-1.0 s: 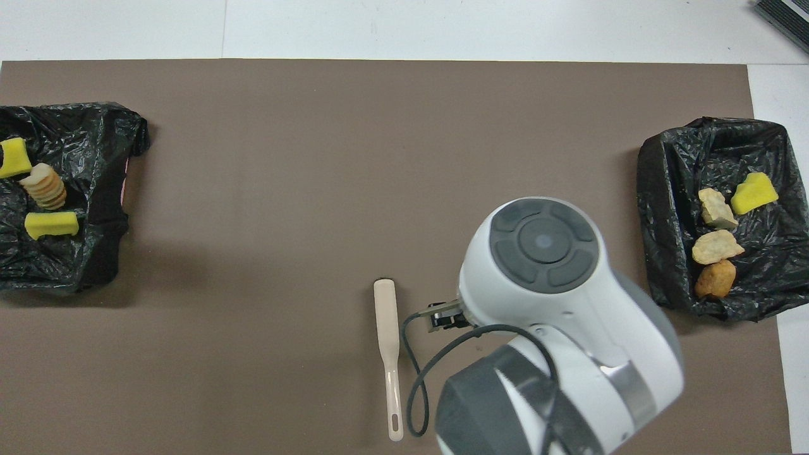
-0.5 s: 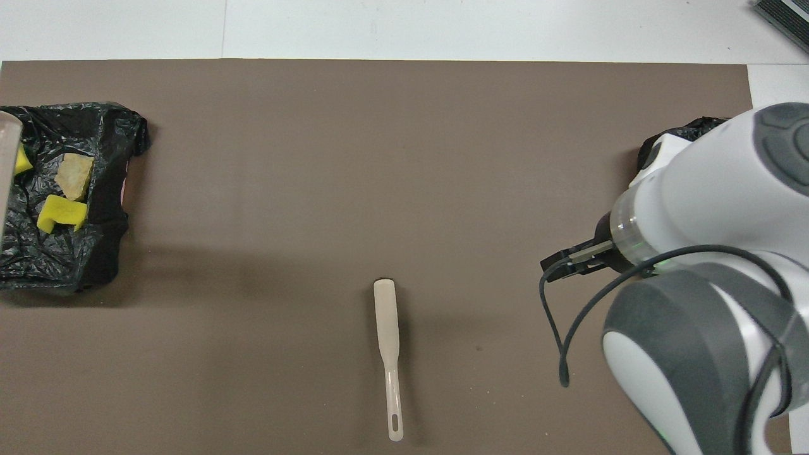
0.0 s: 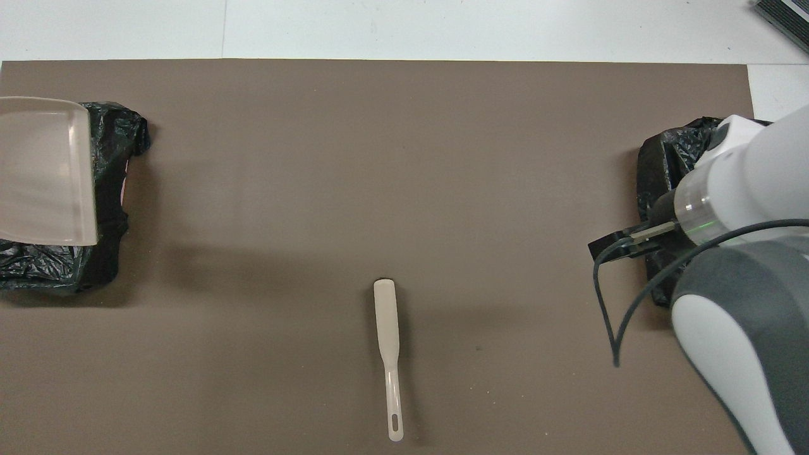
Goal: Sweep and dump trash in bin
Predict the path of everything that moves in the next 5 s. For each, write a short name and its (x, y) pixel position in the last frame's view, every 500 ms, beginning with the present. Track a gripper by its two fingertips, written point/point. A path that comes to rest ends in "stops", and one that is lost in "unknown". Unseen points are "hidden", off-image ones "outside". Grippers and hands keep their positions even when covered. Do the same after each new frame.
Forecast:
beige dustpan: (30, 172) (212, 174) (310, 173) (360, 174) (377, 174) (387, 175) stops
robot's left gripper: outside (171, 219)/(157, 207) (296, 220)/(280, 215) (361, 224)/(345, 224) (396, 219)/(381, 220) (397, 223)/(381, 223) (376, 233)/(346, 229) (254, 217)/(193, 203) (125, 250)/(50, 230) (87, 240)/(11, 225) (71, 218)/outside
robot's right gripper: (706, 224)/(642, 236) (769, 217)/(702, 226) (778, 219)/(710, 225) (798, 221)/(729, 223) (794, 222)/(724, 222) stops

